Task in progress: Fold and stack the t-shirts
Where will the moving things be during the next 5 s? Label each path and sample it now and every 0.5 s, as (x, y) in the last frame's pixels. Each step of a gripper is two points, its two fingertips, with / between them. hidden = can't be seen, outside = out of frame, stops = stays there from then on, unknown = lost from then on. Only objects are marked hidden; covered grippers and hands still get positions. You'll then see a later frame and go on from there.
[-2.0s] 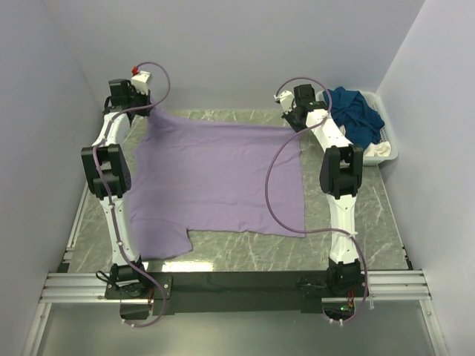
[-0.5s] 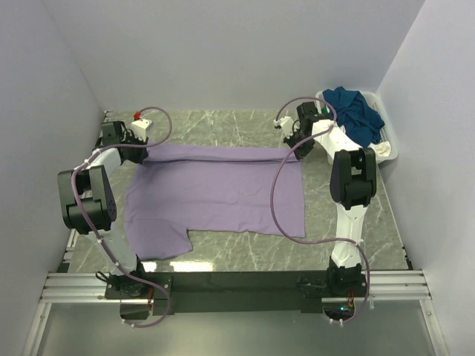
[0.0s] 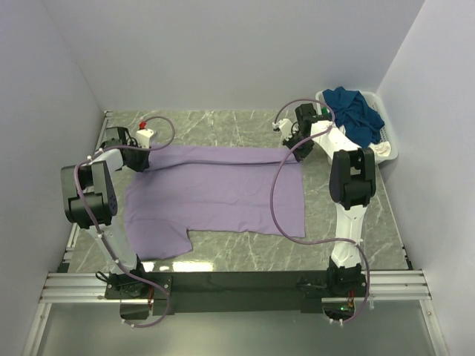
robot's left gripper: (148, 166)/(148, 166) (143, 162)/(147, 165) (138, 147)/(145, 152) (139, 153)/(148, 159) (133, 155)/(143, 161) (138, 162)/(141, 163) (137, 161)/(138, 162) (142, 168)/(142, 168) (145, 192)/(148, 199) (155, 179)/(159, 186) (165, 184)/(170, 193)

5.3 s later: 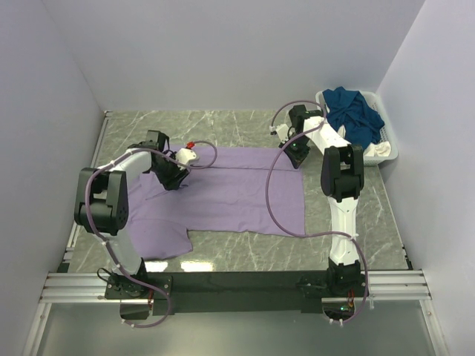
purple t-shirt: (212, 196) (212, 196) (212, 196) (212, 196) (212, 196) (212, 196) (213, 196) (214, 195) (216, 181) (215, 172) (215, 171)
robot's left gripper: (172, 179)/(178, 188) (176, 184)/(176, 184) (174, 185)/(178, 192) (145, 142)/(153, 146) (140, 153)/(147, 154) (134, 155)/(144, 155) (137, 166)/(144, 167) (148, 181)/(154, 183) (152, 163)/(157, 164) (146, 148)/(157, 151) (134, 188)/(143, 194)
robot's right gripper: (295, 168)/(296, 167) (296, 168)/(296, 167) (296, 167)/(297, 167) (293, 153)/(293, 153) (290, 157)/(290, 157) (295, 157)/(297, 156) (289, 164)/(293, 160) (291, 173)/(292, 171) (293, 154)/(294, 153) (290, 147)/(299, 137) (298, 199)/(301, 194)

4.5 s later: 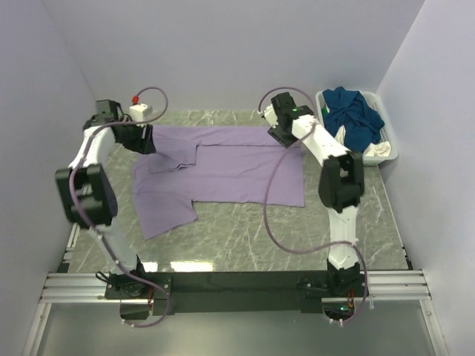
robot's left gripper: (144, 147)/(155, 151) (135, 192)/(143, 197) (132, 201)/(140, 208) (129, 191)/(137, 198) (131, 195)/(136, 203) (132, 201)/(133, 203) (128, 201)/(131, 210) (137, 203)/(139, 210) (139, 213)/(139, 213) (133, 212)/(133, 212) (133, 198)/(133, 198)
robot's right gripper: (291, 147)/(299, 137) (299, 202)/(302, 198) (296, 208)/(300, 201) (299, 210)/(300, 208) (301, 207)/(301, 207) (303, 206)/(303, 206) (304, 206)/(304, 206) (304, 206)/(304, 206) (304, 205)/(304, 205) (307, 201)/(307, 201) (307, 188)/(307, 188)

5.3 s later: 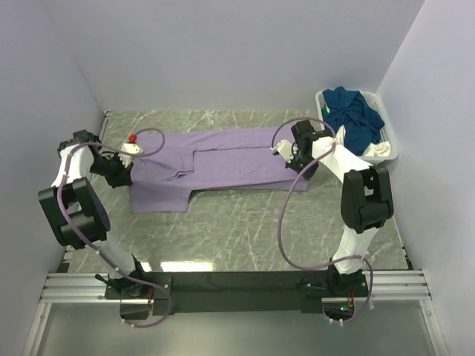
robot's left gripper: (132, 185)/(132, 185) (136, 172)/(136, 172) (135, 167)/(135, 167) (137, 166)/(137, 166) (132, 160)/(138, 163) (138, 177)/(144, 182) (137, 191)/(145, 192) (137, 193)/(145, 191) (145, 189)/(145, 189) (144, 153)/(144, 153) (155, 134)/(155, 134)
robot's right gripper: (307, 179)/(307, 179) (304, 168)/(304, 168) (303, 158)/(303, 158) (302, 161)/(302, 161) (302, 156)/(307, 149) (295, 158)/(298, 156) (273, 175)/(275, 173) (272, 176)/(274, 174) (273, 175)/(275, 174) (274, 175)/(275, 173) (278, 173)/(280, 172)

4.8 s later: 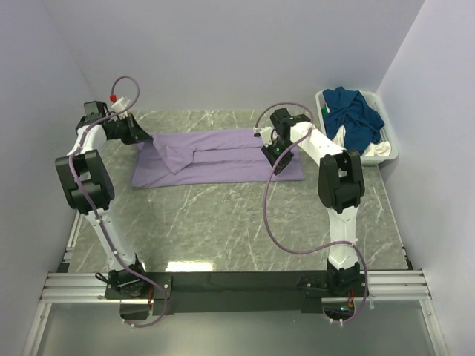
robot's left gripper: (152, 139)/(152, 139) (158, 132)/(158, 132) (159, 135)/(159, 135) (154, 135)/(159, 133) (150, 144)/(155, 143) (170, 157)/(176, 161) (171, 160)/(176, 166) (174, 163)/(176, 166) (180, 165)/(180, 165) (194, 167)/(194, 167) (180, 156)/(186, 159)
robot's right gripper: (275, 174)/(277, 173) (282, 171)/(283, 170) (282, 173)/(284, 171) stops

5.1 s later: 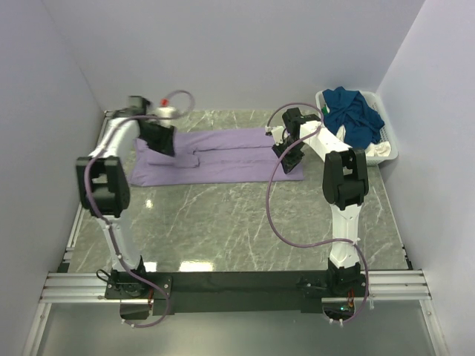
purple t-shirt: (217, 157) (217, 158) (220, 163) (224, 176) (228, 183) (228, 184) (226, 189) (226, 199) (228, 196) (229, 181) (224, 182)
robot's left gripper: (169, 153)/(175, 155) (160, 162)/(163, 162) (153, 172)/(157, 171) (156, 173)/(158, 172) (160, 163)/(160, 163) (187, 132)/(193, 132) (183, 124)/(189, 124) (189, 146)/(193, 146) (199, 149)/(202, 148) (201, 133)/(205, 132) (195, 132)/(203, 130)
robot's right gripper: (285, 173)/(288, 172) (284, 174)/(286, 173) (285, 199)/(285, 198) (282, 183)/(282, 183) (292, 188)/(293, 188) (265, 229)/(265, 229) (264, 202)/(264, 202) (258, 229)/(258, 229) (256, 228)/(256, 228) (254, 200)/(254, 200) (250, 217)/(252, 216)

